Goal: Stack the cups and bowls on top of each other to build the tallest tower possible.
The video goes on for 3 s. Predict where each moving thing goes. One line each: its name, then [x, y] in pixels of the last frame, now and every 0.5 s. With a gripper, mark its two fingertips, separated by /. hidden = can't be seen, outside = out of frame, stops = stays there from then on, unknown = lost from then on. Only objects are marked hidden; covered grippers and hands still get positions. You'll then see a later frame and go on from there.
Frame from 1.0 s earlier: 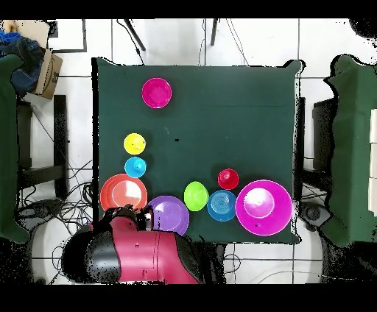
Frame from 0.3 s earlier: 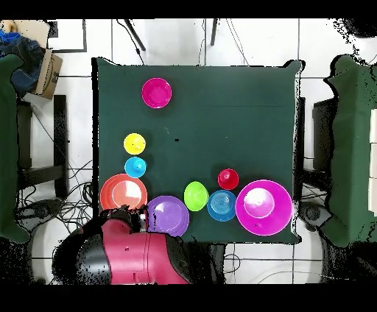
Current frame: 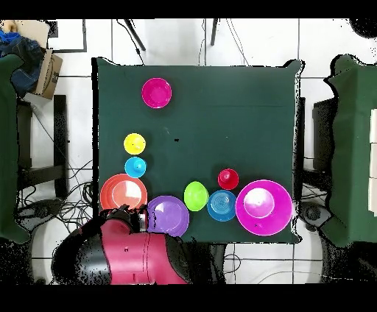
black robot gripper: [145, 208]/[144, 227] [145, 208]/[144, 227] [145, 208]/[144, 227] [146, 208]/[145, 227] [147, 208]/[146, 227] [143, 208]/[143, 227] [160, 201]/[158, 220]

